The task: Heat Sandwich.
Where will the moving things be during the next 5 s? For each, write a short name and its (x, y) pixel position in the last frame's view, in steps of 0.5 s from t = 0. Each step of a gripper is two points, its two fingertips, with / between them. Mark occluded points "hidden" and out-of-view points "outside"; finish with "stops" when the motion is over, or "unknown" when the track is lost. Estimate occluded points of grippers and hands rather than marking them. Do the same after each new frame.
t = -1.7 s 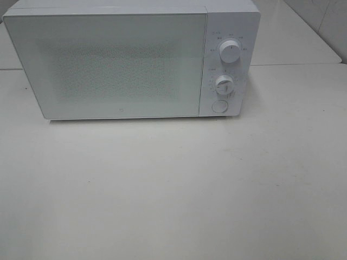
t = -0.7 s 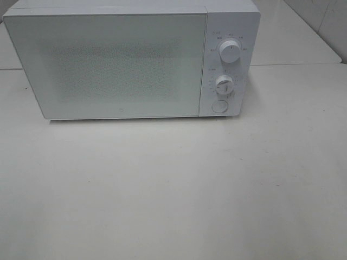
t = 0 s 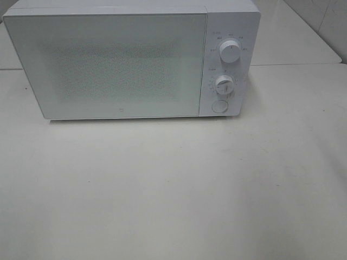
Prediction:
black robot gripper: outside (319, 74)/(323, 73) (288, 90)/(292, 89) (245, 105)/(249, 104) (215, 112)/(219, 110) (218, 107)/(222, 107) (228, 106)/(230, 108) (231, 111)/(232, 114) (226, 113)/(226, 116) (219, 112)/(220, 115) (217, 106)/(217, 110)

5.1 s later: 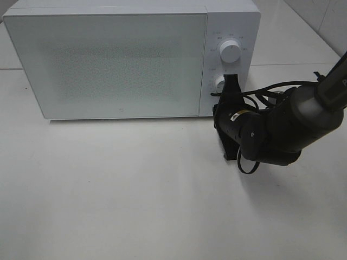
white microwave door: (113, 66) (113, 66) (113, 66) (109, 73) (88, 105) (63, 124) (61, 125) stops
black robot gripper: (215, 106)/(216, 109) (219, 102)/(219, 105) (220, 103)/(220, 106) (216, 101)/(217, 105) (215, 102)/(216, 105) (215, 102)/(216, 105) (216, 106)/(217, 109) (217, 110)/(218, 113) (219, 117)/(219, 120) (223, 129)/(220, 134) (227, 140)/(222, 147)

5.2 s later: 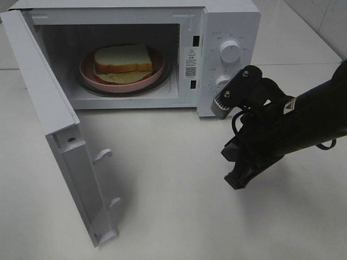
black robot gripper: (228, 145)/(222, 153) (224, 117)/(224, 152) (216, 90)/(220, 164) (201, 73)/(206, 147) (180, 63)/(187, 131) (156, 54)/(166, 115) (141, 50)/(148, 107) (130, 47)/(132, 99) (123, 50)/(123, 98) (121, 64)/(121, 91) (121, 79)/(121, 84)

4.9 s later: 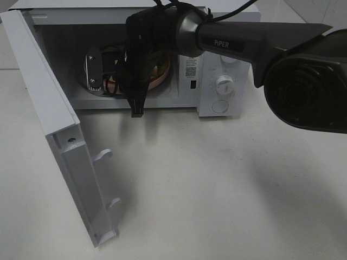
pink plate: (127, 69) (127, 70) (126, 72) (125, 73) (129, 77) (128, 79) (138, 85) (168, 100) (198, 116) (231, 128) (274, 126)
sandwich: (128, 64) (129, 65) (129, 66) (127, 67) (131, 70) (130, 71) (139, 78) (167, 92) (197, 107) (230, 118) (274, 118)
black robot gripper: (121, 79)/(121, 84) (122, 80)/(122, 85) (125, 82)/(126, 86) (129, 84)/(130, 89) (138, 89)/(139, 93) (144, 91)/(145, 95) (159, 99)/(161, 103) (195, 116)/(197, 121) (233, 134)/(235, 139) (273, 148)/(275, 153) (307, 145)/(309, 150)

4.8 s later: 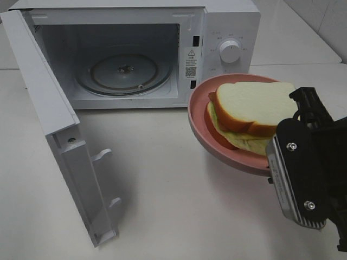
pink plate: (257, 125) (300, 127) (335, 133) (346, 143) (346, 151) (346, 159) (346, 152) (346, 157) (346, 166) (346, 174) (346, 176)
sandwich: (256, 116) (302, 119) (336, 126) hidden hidden hidden hidden hidden hidden (346, 170) (346, 172)
black robot gripper: (297, 144)/(299, 149) (324, 146)/(324, 152) (342, 150)/(342, 155) (346, 155)/(346, 160) (342, 157)/(341, 161) (334, 157)/(332, 161) (336, 147)/(334, 152) (331, 152)/(329, 157) (326, 162)/(323, 167) (324, 170)/(317, 178) (333, 166)/(306, 189)

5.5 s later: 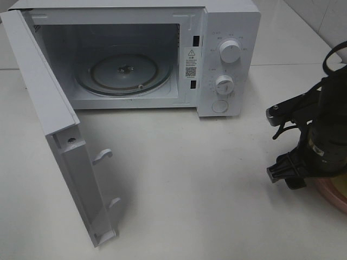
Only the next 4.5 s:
black robot gripper: (336, 155)/(293, 186) (342, 144)/(307, 172) (346, 135)/(317, 161) outside outside outside outside outside outside outside

